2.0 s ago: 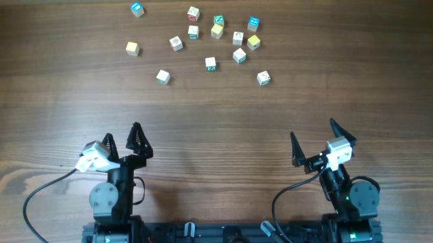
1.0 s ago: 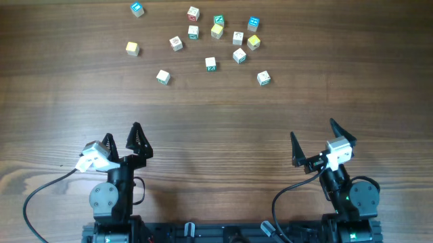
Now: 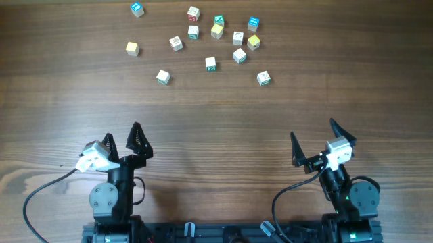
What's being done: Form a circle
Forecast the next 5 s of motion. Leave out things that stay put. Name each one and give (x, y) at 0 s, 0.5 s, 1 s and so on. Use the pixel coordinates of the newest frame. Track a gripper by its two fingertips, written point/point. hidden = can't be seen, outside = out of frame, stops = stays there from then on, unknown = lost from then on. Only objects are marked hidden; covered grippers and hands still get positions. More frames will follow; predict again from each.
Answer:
robot's left gripper: (110, 134)/(136, 124) (110, 134)/(136, 124) (110, 134)/(136, 124) (115, 133)/(143, 125) (81, 77)/(123, 64) (127, 41)/(133, 39) (122, 28)/(129, 26) (124, 47)/(143, 43) (126, 53)/(139, 50) (128, 50)/(136, 49) (120, 37)/(128, 35)

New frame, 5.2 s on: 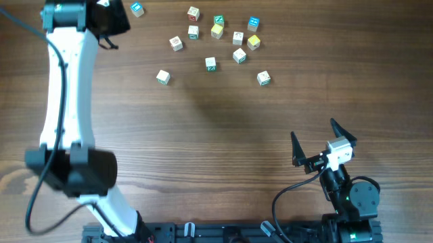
robot's left gripper: (110, 25)/(120, 22) (172, 83)/(180, 81) (205, 106)/(211, 104) (199, 110)/(210, 106) (196, 111)/(212, 105) (190, 119)/(215, 110) (169, 88)/(198, 73) (87, 93)/(108, 66) stops
robot's right gripper: (293, 132)/(329, 120) (293, 132)/(329, 120) (293, 132)/(329, 120) (293, 132)/(329, 120) (293, 132)/(329, 120) (293, 132)/(329, 120) (293, 132)/(329, 120) (293, 132)/(330, 119) (306, 104)/(347, 89) (282, 22)/(310, 22) (254, 76)/(280, 74)

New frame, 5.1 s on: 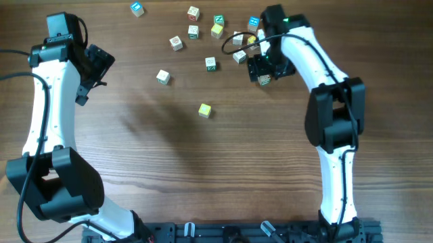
white block with green letter: (264, 78) (269, 80) (261, 86) (230, 129) hidden hidden hidden hidden hidden hidden hidden
robot's right gripper: (253, 79)/(278, 75) (265, 81)/(273, 79) (256, 88)/(264, 86) (222, 135)/(230, 132) (213, 127)/(220, 122) (215, 127)/(221, 123) (212, 125)/(220, 120) (212, 124)/(221, 119) (212, 123)/(220, 119) (210, 124)/(222, 118) (208, 117)/(224, 108)

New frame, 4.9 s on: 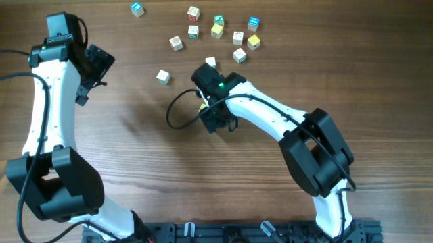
robot's left gripper: (85, 94)/(106, 67) (85, 94)/(106, 67) (85, 94)/(106, 67) (85, 94)/(106, 67) (83, 86)/(103, 58) (134, 69)/(144, 59) (159, 81)/(173, 70) (158, 82)/(169, 74) (158, 92)/(174, 81) (157, 79)/(167, 72) (157, 92)/(167, 86)
robot's right gripper: (210, 126)/(225, 117) (240, 74)/(267, 70) (278, 57)/(310, 60) (277, 53)/(309, 56) stops

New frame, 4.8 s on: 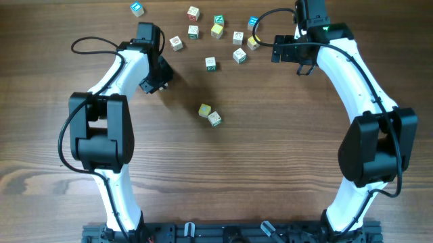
plain-topped white block: (162, 84) hidden (160, 88) (159, 89) (157, 91) (164, 105) (173, 112) (180, 116) (184, 119) stops
robot's left gripper: (157, 86)/(166, 80) (157, 94)/(174, 82) (151, 88)/(164, 79) (153, 93)/(163, 87) (151, 92)/(159, 87) (162, 106)/(170, 101) (164, 112)/(169, 109) (179, 115)/(186, 111) (178, 122)/(192, 114) (176, 123)/(191, 114) (178, 120)/(191, 111)

